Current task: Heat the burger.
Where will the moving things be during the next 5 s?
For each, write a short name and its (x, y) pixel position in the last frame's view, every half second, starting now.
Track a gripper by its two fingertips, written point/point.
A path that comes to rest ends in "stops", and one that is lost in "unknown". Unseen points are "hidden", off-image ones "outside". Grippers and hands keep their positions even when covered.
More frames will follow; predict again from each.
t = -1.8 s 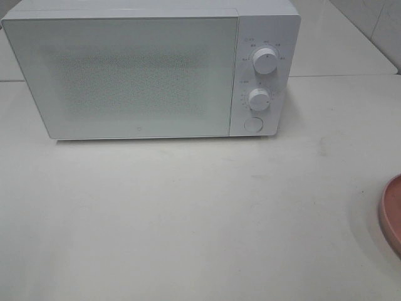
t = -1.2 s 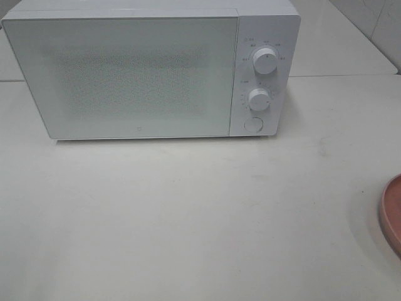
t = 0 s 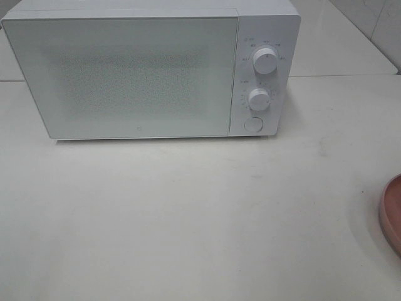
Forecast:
black robot gripper: outside outside (328, 82)/(330, 73) (311, 83)/(314, 74) (300, 92)/(304, 83) (289, 101)/(293, 93) (277, 111)/(282, 103) (281, 117)/(284, 111) (280, 134)/(281, 128) (278, 151)/(278, 146) (272, 141)/(272, 135)

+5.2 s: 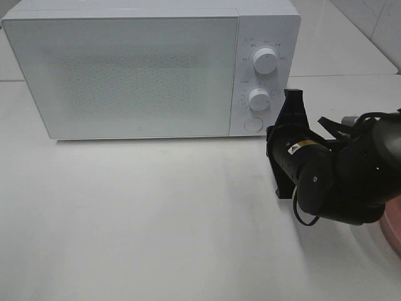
white microwave door: (128, 78) (128, 78) (128, 78) (128, 81) (123, 96) (92, 124) (78, 134) stops
black robot gripper: (269, 134)/(269, 129) (255, 128)/(255, 123) (251, 126)/(251, 121) (252, 126)/(252, 121) (250, 126)/(250, 120) (251, 123)/(251, 118) (253, 122)/(253, 117) (251, 137)/(252, 132) (250, 160)/(255, 153) (306, 184)/(315, 174) (356, 207)/(367, 191)

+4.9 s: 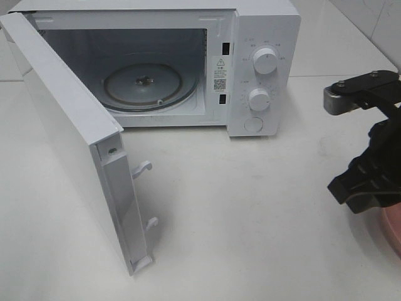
black robot gripper: (351, 204)/(363, 191) (378, 221)/(384, 194) (388, 231)/(395, 197) (375, 235)/(394, 203) (368, 239)/(393, 210) (378, 238)/(395, 215) (393, 238)/(399, 222) (400, 240)/(400, 227) (400, 241)/(400, 229) (400, 226)/(400, 213) (399, 223)/(400, 209)

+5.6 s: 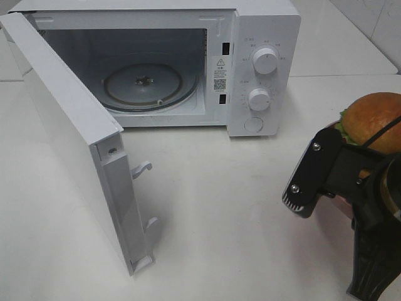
pink plate: (399, 176) (339, 178) (301, 172) (277, 162) (253, 158) (245, 153) (234, 149) (213, 138) (192, 125) (171, 113) (155, 100)
burger: (380, 138) (313, 145) (271, 144) (247, 138) (223, 137) (218, 133) (208, 131) (189, 118) (171, 106) (150, 96) (130, 87)
black robot gripper: (396, 219)/(400, 204) (358, 213)/(362, 195) (332, 204)/(336, 186) (312, 194)/(318, 178) (294, 188)/(301, 174) (290, 181)/(297, 167) (278, 177)/(286, 163) (250, 163)/(257, 150) (224, 148)/(230, 136) (197, 134)/(202, 122) (175, 118)/(180, 107)

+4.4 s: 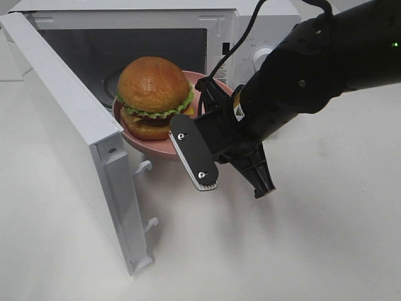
pink plate: (174, 115) (157, 102) (147, 90) (144, 81) (147, 74) (146, 75) (145, 79) stops
burger: (154, 97) (131, 90) (125, 74) (121, 66) (125, 61) (126, 62) (126, 64) stops
black robot gripper: (202, 137)/(207, 125) (177, 121)/(182, 110) (164, 106)/(168, 96) (158, 96)/(161, 86) (157, 89)/(160, 79) (158, 95)/(160, 78) (160, 104)/(160, 78) (164, 114)/(163, 79) (184, 126)/(182, 86) (208, 134)/(214, 93) (253, 145)/(276, 104)

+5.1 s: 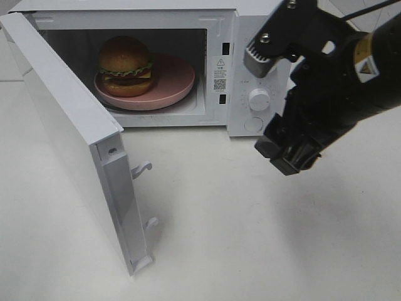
black robot gripper: (263, 148)/(290, 107) (362, 179)/(383, 141) outside outside outside outside outside outside outside outside outside

